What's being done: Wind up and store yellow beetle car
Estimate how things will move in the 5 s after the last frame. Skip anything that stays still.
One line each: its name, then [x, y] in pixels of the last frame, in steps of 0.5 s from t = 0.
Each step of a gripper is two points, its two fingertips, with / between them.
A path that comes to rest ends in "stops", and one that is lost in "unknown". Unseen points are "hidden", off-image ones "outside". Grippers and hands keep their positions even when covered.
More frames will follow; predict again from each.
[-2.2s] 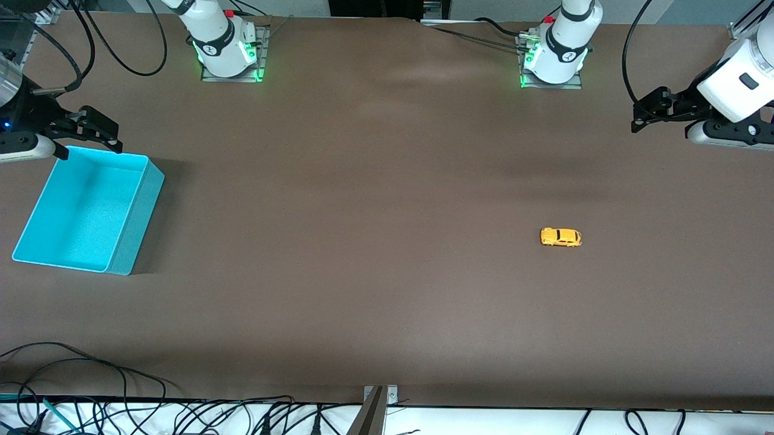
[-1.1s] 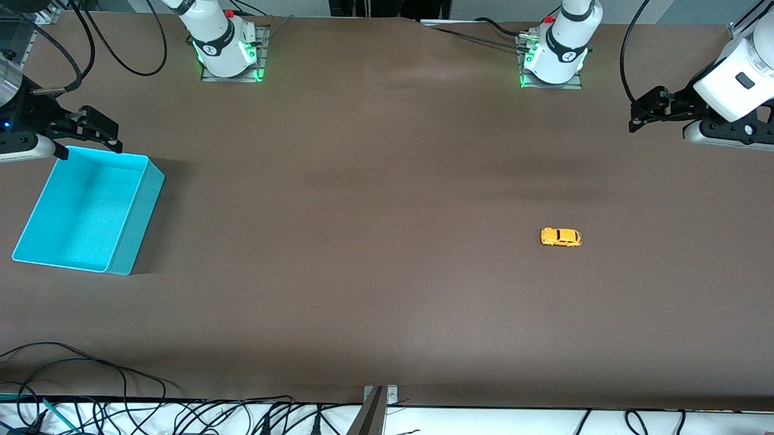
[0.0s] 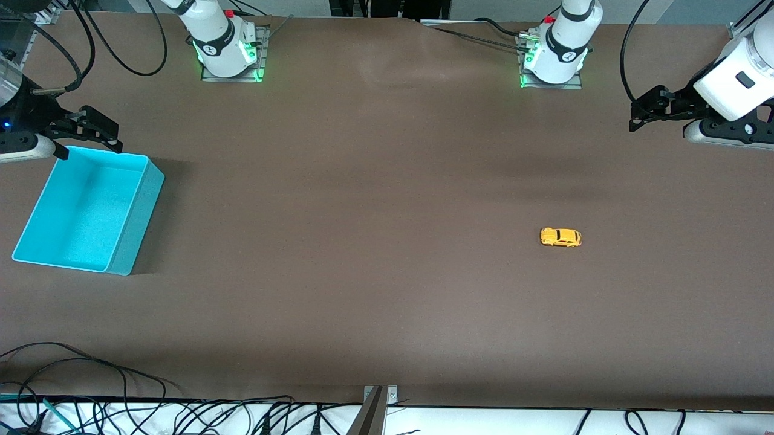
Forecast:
yellow beetle toy car: [561, 237] [561, 237] [561, 237] [561, 237] [561, 237] [561, 237] [561, 237] [561, 237] [562, 239] [562, 239] [583, 240]
robot's left gripper: [633, 126]/[682, 132] [631, 125]/[680, 131] [628, 130]/[676, 136] [612, 166]/[658, 175] [593, 185]/[629, 211] [569, 197]/[588, 229] [558, 208]/[566, 239] [561, 221]/[564, 248] [560, 231]/[562, 245] [561, 232]/[562, 246] [577, 233]/[579, 247]
robot's right gripper: [70, 154]/[119, 148] [70, 154]/[119, 148] [68, 154]/[117, 148] [68, 154]/[117, 148] [68, 153]/[117, 148] [68, 153]/[117, 148] [63, 153]/[111, 148] [63, 153]/[111, 148] [59, 153]/[107, 148] stops

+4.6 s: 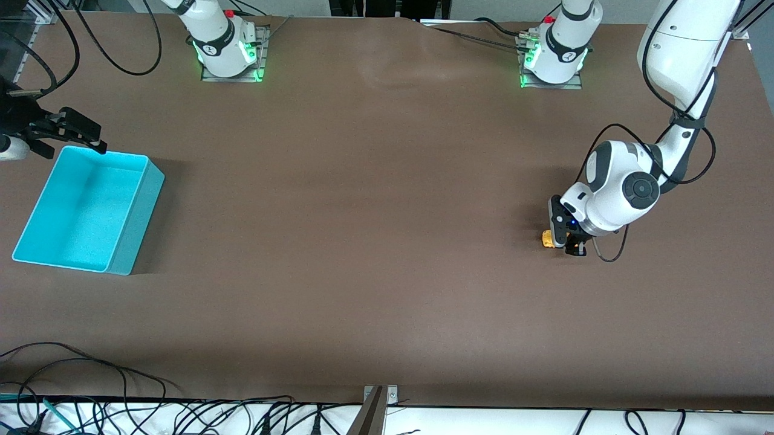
yellow beetle toy car: [562, 239] [587, 240] [607, 240] [624, 241] [641, 242] [650, 241] [641, 239] [541, 233] [336, 218] [216, 214] [189, 216]
robot's left gripper: [561, 232]/[563, 246] [582, 233]/[585, 247] [606, 234]/[608, 248] [622, 234]/[624, 248] [640, 235]/[642, 249] [650, 235]/[652, 249] [655, 230]/[659, 251] [698, 220]/[704, 257] [692, 217]/[700, 256] [686, 205]/[696, 246] [666, 183]/[683, 222]
robot's right gripper: [56, 153]/[104, 148] [56, 153]/[104, 148] [56, 153]/[104, 148] [56, 153]/[104, 148] [56, 153]/[104, 148] [56, 153]/[104, 148] [56, 153]/[104, 148] [56, 153]/[104, 148] [56, 153]/[104, 148] [57, 153]/[105, 148] [78, 159]/[125, 153]

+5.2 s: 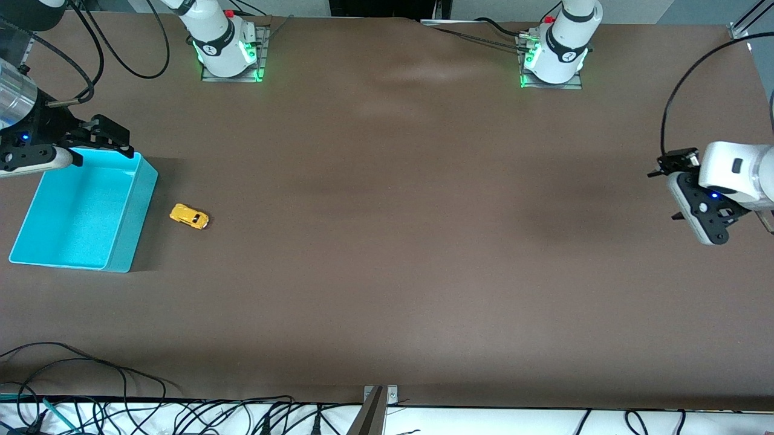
yellow beetle toy car: [189, 216] [189, 216] [189, 216] [189, 216] [189, 216] [189, 216] [189, 216] [188, 218] [188, 220] [177, 209] [161, 192]
robot's left gripper: [654, 175]/[675, 213] [607, 142]/[643, 173] [617, 128]/[666, 146] stops
robot's right gripper: [84, 160]/[131, 153] [111, 177]/[154, 161] [127, 201]/[160, 175] [143, 215]/[169, 186] [155, 225]/[177, 196] [170, 225]/[189, 198] [173, 231]/[190, 204] [179, 233]/[195, 208] [184, 229]/[192, 216] [177, 221]/[185, 207] [160, 199]/[167, 184]

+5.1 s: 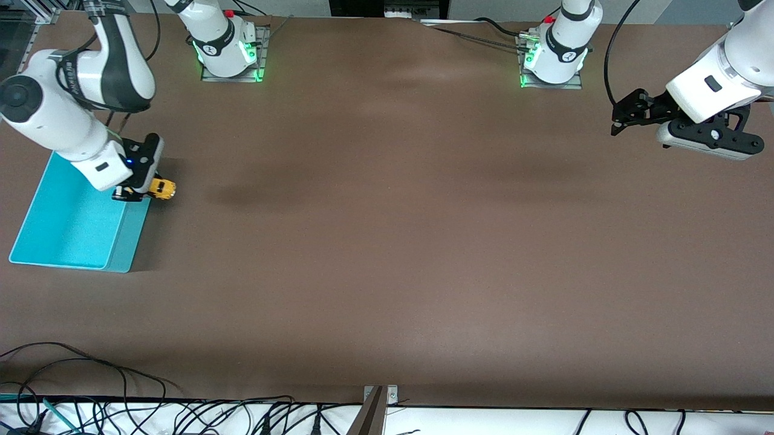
yellow beetle toy car: [156, 187] [109, 175] [90, 174] [96, 185] [104, 191] stops
robot's right gripper: [153, 195]/[158, 180] [106, 184]/[108, 169] [85, 178]/[85, 164] [98, 194]/[98, 180] [108, 197]/[108, 183] [91, 206]/[91, 177] [78, 206]/[84, 175] [83, 206]/[101, 173] [92, 195]/[124, 167] [97, 181]/[137, 162] [98, 165]/[144, 154]

